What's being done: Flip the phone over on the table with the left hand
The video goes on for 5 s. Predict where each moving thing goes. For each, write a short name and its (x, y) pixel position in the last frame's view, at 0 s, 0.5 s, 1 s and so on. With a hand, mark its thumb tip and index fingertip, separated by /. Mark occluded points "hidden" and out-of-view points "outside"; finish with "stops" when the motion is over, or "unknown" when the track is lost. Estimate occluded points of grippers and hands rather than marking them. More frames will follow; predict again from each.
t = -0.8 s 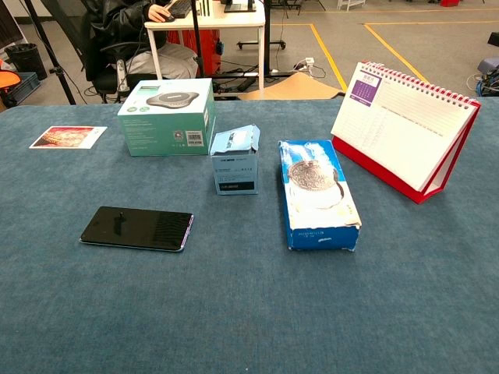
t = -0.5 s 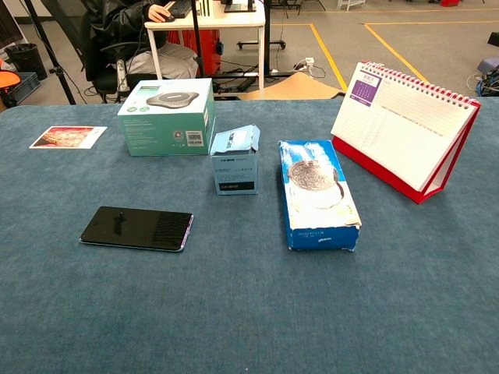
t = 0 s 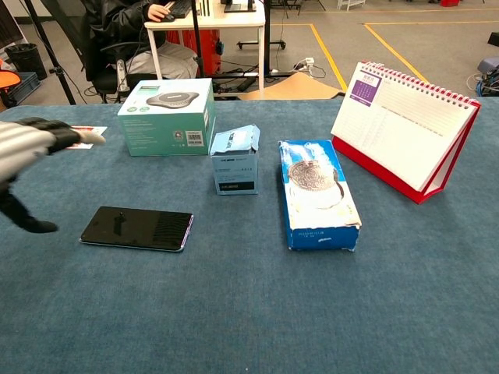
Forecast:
teal smartphone: (137, 228) (137, 228) (137, 228) (137, 228) (136, 227) (135, 213) (133, 184) (131, 184) (133, 208) (119, 213) (102, 237)
five-fingered robot hand: (56, 228)/(104, 141) (108, 245)/(150, 174) (144, 254)/(179, 197) (152, 254)/(184, 206) (154, 254)/(185, 210) (154, 234)/(179, 187) (148, 187)/(161, 137) (134, 169)/(142, 123) (127, 185)/(140, 148) (109, 189)/(125, 155) (87, 162)/(86, 143)

